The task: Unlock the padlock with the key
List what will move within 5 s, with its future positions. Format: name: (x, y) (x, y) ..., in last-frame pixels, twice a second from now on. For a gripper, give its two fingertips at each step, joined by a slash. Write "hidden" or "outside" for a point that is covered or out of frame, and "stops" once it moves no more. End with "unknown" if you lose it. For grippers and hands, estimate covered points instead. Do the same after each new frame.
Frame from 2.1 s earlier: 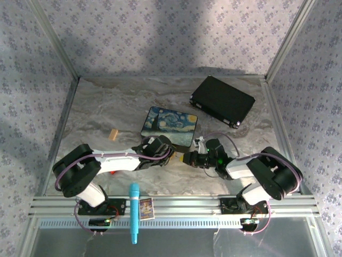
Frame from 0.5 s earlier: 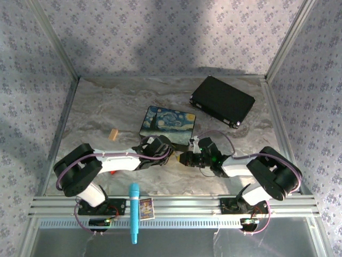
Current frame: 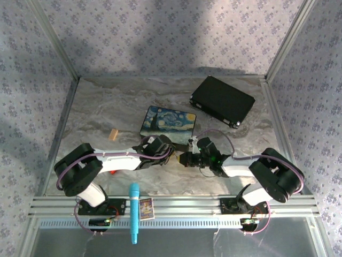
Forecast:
Starry Night painted box: (168, 128) (170, 127) (171, 128) (172, 129) stops
robot's right gripper: (178, 159)/(178, 159) (180, 154)/(180, 154) (180, 153)/(180, 153) (180, 155)/(185, 155) (180, 162)/(186, 159) (180, 167)/(186, 159) (177, 163)/(181, 156) (176, 160)/(177, 157) (177, 157)/(177, 157) (178, 159)/(178, 159) (181, 160)/(181, 160)

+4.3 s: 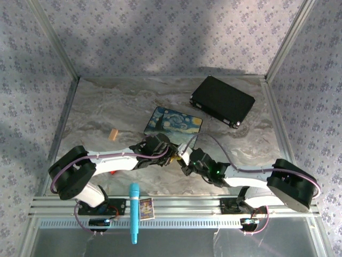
Starry Night painted box: (173, 130) (174, 130) (175, 130) (175, 130) (172, 129) (168, 128) (165, 127) stops
small brass padlock: (174, 157) (175, 158) (176, 158) (175, 158) (169, 155) (163, 152) (159, 149) stops
robot's left gripper: (173, 156)/(176, 152) (171, 159)/(174, 154) (168, 159)/(174, 152) (174, 160)/(177, 156) (168, 158)/(170, 157) (158, 158)/(161, 157) (155, 159)/(161, 159) (155, 161)/(166, 162) (140, 151)/(159, 145) (136, 151)/(151, 142) (134, 156)/(147, 146)
robot's right gripper: (179, 157)/(179, 157) (178, 160)/(178, 160) (180, 161)/(181, 161) (177, 163)/(177, 163) (179, 159)/(185, 156) (189, 141)/(201, 142) (181, 137)/(192, 138) (182, 134)/(192, 136) (179, 130)/(195, 129) (160, 158)/(171, 153) (159, 157)/(169, 154)

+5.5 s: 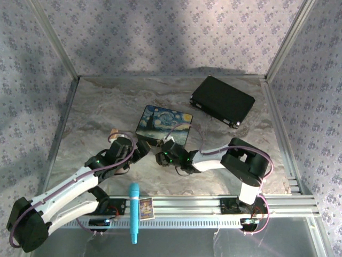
Starry Night painted box: (164, 127) (167, 128) (173, 129) (175, 128) (177, 127) (174, 125) (171, 123) (168, 122) (167, 122) (164, 122) (158, 123)
small brass padlock: (159, 149) (164, 152) (173, 153) (178, 153) (183, 152) (185, 151) (188, 149) (189, 148) stops
robot's left gripper: (133, 158)/(147, 147) (129, 143)/(148, 140) (152, 133)/(163, 146) (167, 140)/(172, 152) (169, 142)/(172, 149) (171, 142)/(173, 147) (173, 141)/(176, 146) (174, 141)/(176, 147) (173, 141)/(176, 146) (164, 139)/(170, 150) (147, 139)/(158, 150)
robot's right gripper: (158, 156)/(164, 154) (166, 157)/(168, 157) (174, 159)/(175, 159) (182, 159)/(183, 160) (181, 157)/(182, 158) (181, 153)/(182, 154) (184, 147)/(185, 148) (187, 137)/(188, 138) (186, 143)/(187, 144) (189, 146)/(190, 147) (189, 147)/(191, 148)

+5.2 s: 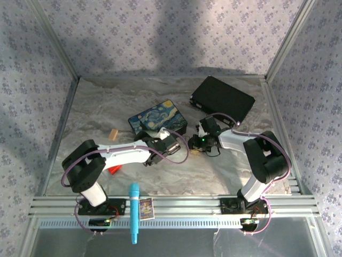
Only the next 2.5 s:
small metal key: (197, 153) (196, 152) (190, 152) stops
robot's left gripper: (141, 136)/(154, 146) (128, 132)/(143, 139) (125, 131)/(144, 137) (92, 129)/(113, 123) (83, 134)/(102, 127) (91, 124)/(109, 120)
robot's right gripper: (190, 148)/(193, 149) (188, 149)/(195, 150) (193, 142)/(211, 143) (214, 123)/(233, 125) (235, 126)/(253, 129) (229, 123)/(248, 124)

